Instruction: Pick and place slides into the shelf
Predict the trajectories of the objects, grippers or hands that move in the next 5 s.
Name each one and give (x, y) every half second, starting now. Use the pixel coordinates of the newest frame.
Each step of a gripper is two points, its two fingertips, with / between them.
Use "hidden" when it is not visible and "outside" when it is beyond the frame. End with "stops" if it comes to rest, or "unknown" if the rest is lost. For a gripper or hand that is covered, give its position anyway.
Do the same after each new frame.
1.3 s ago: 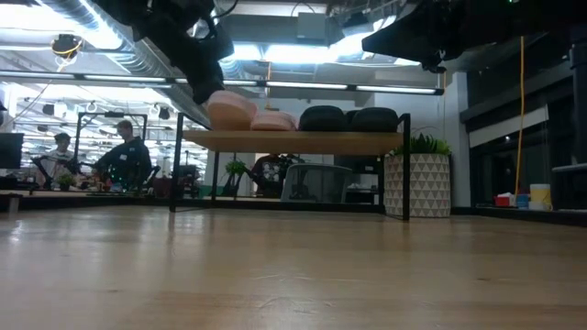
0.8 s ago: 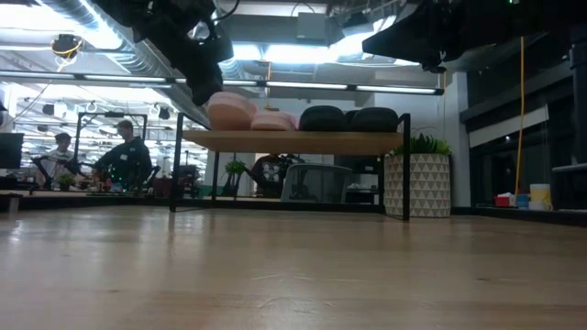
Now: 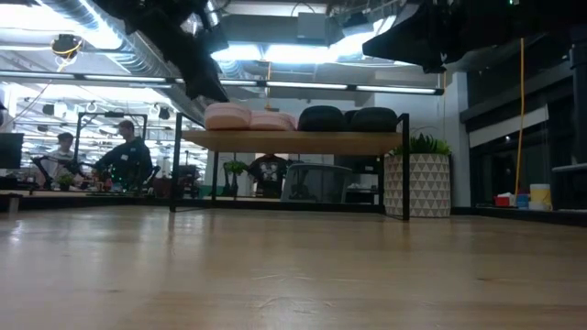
robot's left gripper: (226, 99)/(227, 104) (214, 52)/(215, 54) (192, 23)/(191, 21) (170, 35)/(170, 35) (143, 33)/(143, 33) (138, 36)/(138, 36) (150, 69)/(150, 69) (154, 83)/(154, 83) stops
robot's right gripper: (360, 45)/(360, 45) (360, 45)/(360, 46) (359, 32)/(359, 33) (367, 14)/(366, 15) outside outside/(385, 1) (404, 31)/(403, 32) (430, 68)/(430, 68) (440, 72)/(440, 72) (437, 76)/(437, 77) (442, 65)/(442, 66)

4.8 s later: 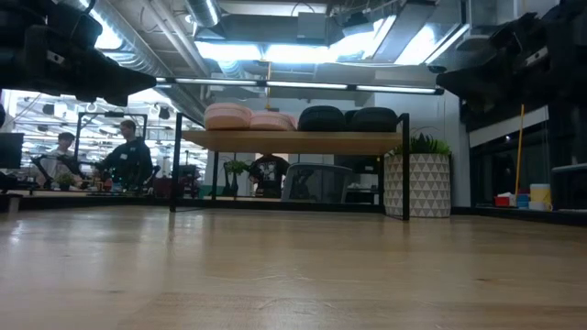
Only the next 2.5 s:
robot's right gripper: (437, 73)/(436, 74) (461, 58)/(461, 58) (468, 74)/(467, 74) stops

